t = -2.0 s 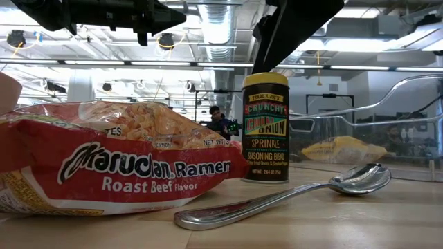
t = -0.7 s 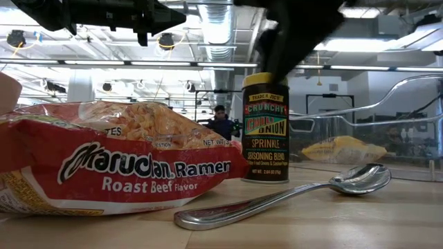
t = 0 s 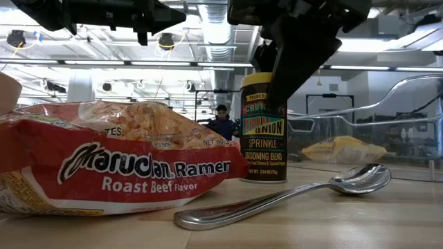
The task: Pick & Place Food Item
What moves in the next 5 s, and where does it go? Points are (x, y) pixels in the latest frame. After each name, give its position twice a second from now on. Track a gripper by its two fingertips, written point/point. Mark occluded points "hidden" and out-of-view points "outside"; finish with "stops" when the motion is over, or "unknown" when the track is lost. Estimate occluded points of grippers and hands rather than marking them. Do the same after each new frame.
seasoning jar with yellow lid: (264, 128) (264, 128) (264, 128) (263, 127) (260, 127) (251, 127) stops
robot's right gripper: (271, 108)/(257, 113) (270, 115)/(255, 118) (272, 115)/(257, 119) (271, 116)/(259, 119) (270, 116)/(258, 119) (272, 118)/(262, 120) (273, 118)/(263, 121) (274, 117)/(262, 120) (264, 114)/(253, 118) (259, 110)/(250, 116) (251, 102)/(241, 112)

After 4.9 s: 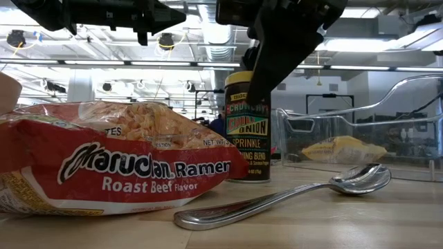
seasoning jar with yellow lid: (248, 127) (248, 127) (248, 127) (249, 127) (249, 127) (249, 127) (249, 127) (250, 126) (255, 107) (274, 41) (305, 7)
robot's right gripper: (251, 103)/(241, 112) (246, 98)/(237, 110) (248, 99)/(238, 111) (248, 100)/(239, 110) (249, 103)/(242, 111) (249, 103)/(242, 111) (249, 103)/(242, 111) (249, 103)/(242, 111) (253, 81)/(246, 92) outside/(269, 24) outside

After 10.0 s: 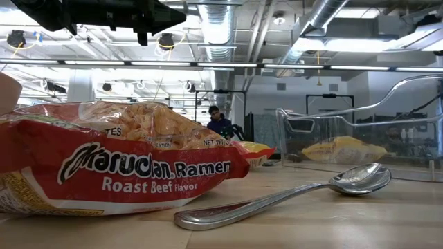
robot's right gripper: outside outside outside outside outside outside outside outside outside outside/(376, 27) outside

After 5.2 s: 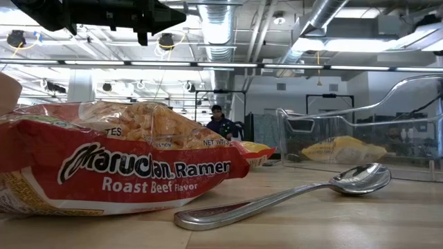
robot's left gripper: (186, 18)/(186, 18) (186, 18)/(186, 18) (186, 18)/(186, 18) (186, 18)/(186, 18) (186, 18)/(186, 18) (186, 18)/(186, 18) (186, 18)/(186, 18) (186, 16)/(186, 16) (179, 33)/(179, 33) (146, 67)/(146, 67) (114, 76)/(114, 76)
robot's right gripper: outside (266, 22)/(269, 26) (260, 51)/(259, 54) (265, 33)/(265, 33) (274, 34)/(274, 34) (296, 32)/(296, 32) (298, 36)/(298, 36) (292, 43)/(292, 43) (290, 49)/(290, 49) (290, 52)/(290, 52) (290, 53)/(290, 53)

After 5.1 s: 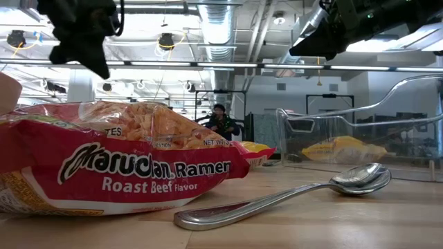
robot's left gripper: (108, 79)/(108, 79) (101, 97)/(101, 97) (100, 100)/(100, 100) (94, 102)/(94, 102) (81, 106)/(90, 101) (73, 107)/(85, 100) (52, 121)/(65, 116) (57, 134)/(71, 130) (72, 134)/(84, 131) (82, 143)/(93, 143) (93, 137)/(104, 136)

